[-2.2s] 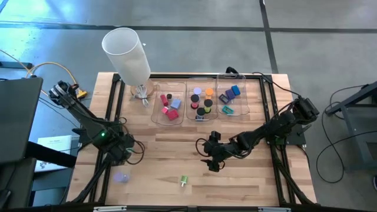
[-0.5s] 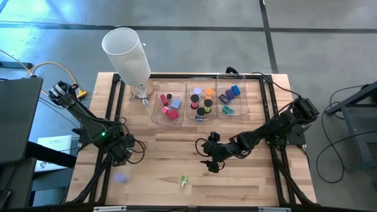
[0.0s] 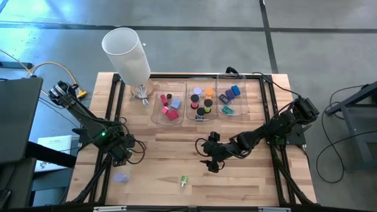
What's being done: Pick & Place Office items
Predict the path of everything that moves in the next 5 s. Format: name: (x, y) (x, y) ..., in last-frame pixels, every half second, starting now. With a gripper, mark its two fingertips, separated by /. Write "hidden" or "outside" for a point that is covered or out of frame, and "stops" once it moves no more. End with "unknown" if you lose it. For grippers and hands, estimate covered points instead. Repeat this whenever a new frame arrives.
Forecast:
mint green spool: (124, 150) (124, 150) hidden hidden hidden hidden (151, 152) (173, 138) (190, 122) (195, 108) (195, 109)
robot's left gripper: (124, 143)/(125, 155) (125, 142)/(126, 153) (124, 143)/(125, 154) (124, 143)/(124, 155) (125, 144)/(124, 153) (125, 145)/(127, 152) (140, 146)/(143, 152) (166, 128)/(169, 136) (189, 110)/(191, 116) (189, 99)/(193, 105) (189, 101)/(192, 106)
robot's right gripper: (200, 161)/(201, 147) (200, 161)/(201, 147) (200, 161)/(201, 147) (200, 161)/(201, 147) (200, 161)/(201, 147) (200, 161)/(201, 147) (206, 162)/(208, 149) (212, 162)/(215, 149) (215, 161)/(219, 147) stops

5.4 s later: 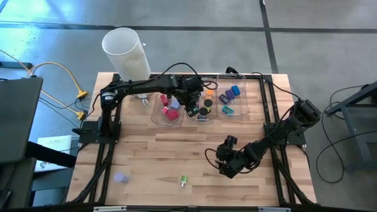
robot's left gripper: (189, 101)/(192, 107) (190, 106)/(193, 111) (192, 107)/(195, 113) (191, 108)/(194, 113) (192, 108)/(196, 114) (193, 109)/(196, 115) (193, 108)/(196, 114) (193, 108)/(196, 115) (192, 109)/(195, 115) (192, 108)/(195, 117) (181, 111)/(185, 120)

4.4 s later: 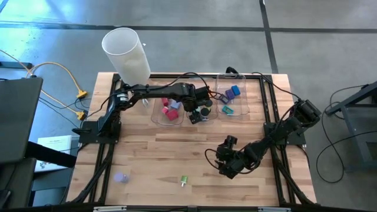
robot's left gripper: (192, 108)/(196, 117) (183, 108)/(187, 117) (166, 137)/(167, 149) (157, 164)/(152, 177) (153, 168)/(150, 182) (151, 184)/(147, 198) (159, 184)/(156, 198) (169, 172)/(178, 182) (176, 172)/(185, 180) (182, 176)/(191, 184) (179, 178)/(189, 183)
robot's right gripper: (215, 160)/(219, 146) (215, 160)/(219, 146) (215, 160)/(218, 147) (214, 164)/(217, 151) (211, 167)/(214, 153) (201, 177)/(200, 161) (202, 183)/(199, 167) (206, 189)/(203, 172) (211, 194)/(208, 177) (222, 205)/(217, 187) (228, 210)/(223, 192)

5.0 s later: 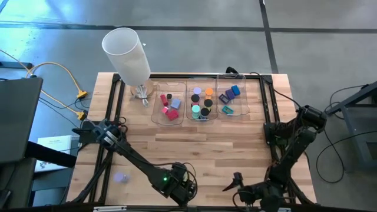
robot's left gripper: (179, 178)/(189, 183) (179, 176)/(190, 180) (178, 177)/(188, 181) (180, 178)/(184, 181) (180, 157)/(184, 161) (165, 120)/(168, 124) (163, 101)/(166, 104) (161, 111)/(165, 114) (164, 116)/(167, 118) stops
robot's right gripper: (228, 210)/(223, 192) (228, 210)/(223, 192) (227, 210)/(223, 193) (227, 210)/(223, 193) (220, 203)/(217, 186) (209, 189)/(207, 173) (208, 179)/(207, 163) stops

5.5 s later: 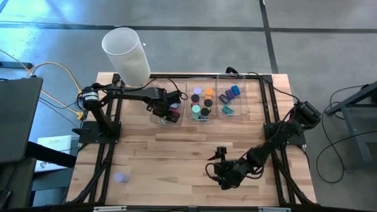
robot's left gripper: (164, 116)/(169, 119) (166, 111)/(171, 113) (160, 130)/(161, 135) (162, 151)/(163, 157) (167, 150)/(169, 155) (173, 146)/(175, 155) (173, 176)/(170, 188) (177, 187)/(172, 200) (155, 172)/(156, 183) (150, 175)/(152, 185) (153, 173)/(155, 183)

